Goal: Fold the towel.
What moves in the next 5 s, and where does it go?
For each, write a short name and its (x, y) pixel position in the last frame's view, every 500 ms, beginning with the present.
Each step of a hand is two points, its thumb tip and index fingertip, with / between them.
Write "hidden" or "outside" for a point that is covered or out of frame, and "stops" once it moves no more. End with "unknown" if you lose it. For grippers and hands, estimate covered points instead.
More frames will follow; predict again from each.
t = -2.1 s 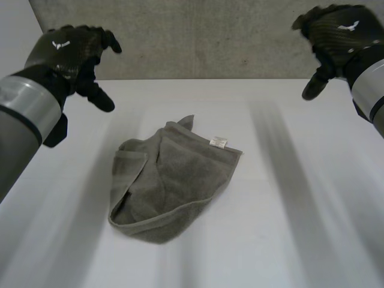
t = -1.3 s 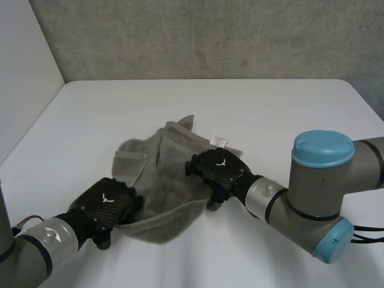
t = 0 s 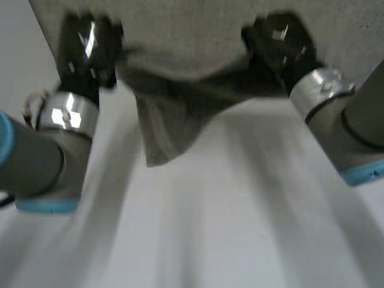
gray towel: (189, 97) (214, 153) (213, 130) (212, 116) (207, 137) (197, 100) (196, 141) (201, 149) (208, 158) (208, 161) (207, 162)
left hand: (113, 82)/(121, 55) (124, 200)/(139, 170) (105, 147)/(118, 120) (95, 104)/(106, 80) (121, 100)/(130, 83) (108, 158)/(114, 133) (108, 165)/(115, 139) (110, 185)/(120, 158) (115, 209)/(128, 182) (105, 220)/(119, 190) (102, 217)/(119, 181)
right hand: (262, 77)/(248, 53) (288, 188)/(269, 164) (309, 131)/(293, 108) (321, 86)/(308, 65) (299, 88)/(287, 71) (282, 163)/(260, 142) (288, 169)/(272, 152) (306, 183)/(289, 165) (331, 199)/(303, 175) (335, 188)/(311, 161) (334, 188)/(310, 161)

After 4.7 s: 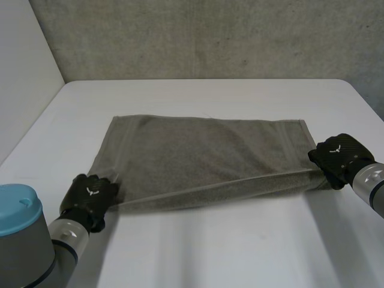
gray towel: (207, 162) (207, 163) (207, 163) (208, 162) (211, 164) (224, 181) (224, 169) (224, 170) (224, 170) (260, 177) (233, 177)
left hand: (100, 227)/(115, 197) (103, 210)/(122, 171) (102, 201)/(123, 160) (94, 208)/(116, 176) (72, 217)/(99, 183) (89, 180)/(112, 155) (124, 150)/(139, 108) (123, 160)/(138, 109) (122, 167)/(137, 109) (120, 166)/(135, 108) (124, 167)/(140, 108)
right hand: (336, 186)/(312, 159) (333, 189)/(309, 162) (331, 192)/(306, 164) (332, 190)/(308, 162) (358, 199)/(326, 174) (360, 176)/(329, 152) (328, 147)/(306, 106) (333, 176)/(314, 139) (339, 197)/(321, 166) outside (173, 187)/(164, 166)

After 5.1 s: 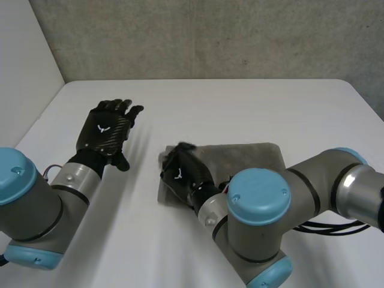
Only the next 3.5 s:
gray towel: (224, 176) (224, 177) (210, 175) (203, 176) stops
left hand: (125, 167)/(142, 108) (159, 178)/(176, 122) (147, 154)/(158, 91) (153, 150)/(161, 84) (189, 170)/(201, 108) (203, 171)/(218, 111) (163, 167)/(171, 106) (139, 164)/(143, 104)
right hand: (173, 187)/(164, 166) (257, 203)/(242, 176) (218, 202)/(205, 180) (205, 191)/(192, 159) (254, 180)/(238, 129) (260, 177)/(246, 130) (232, 187)/(213, 150) (215, 193)/(193, 161)

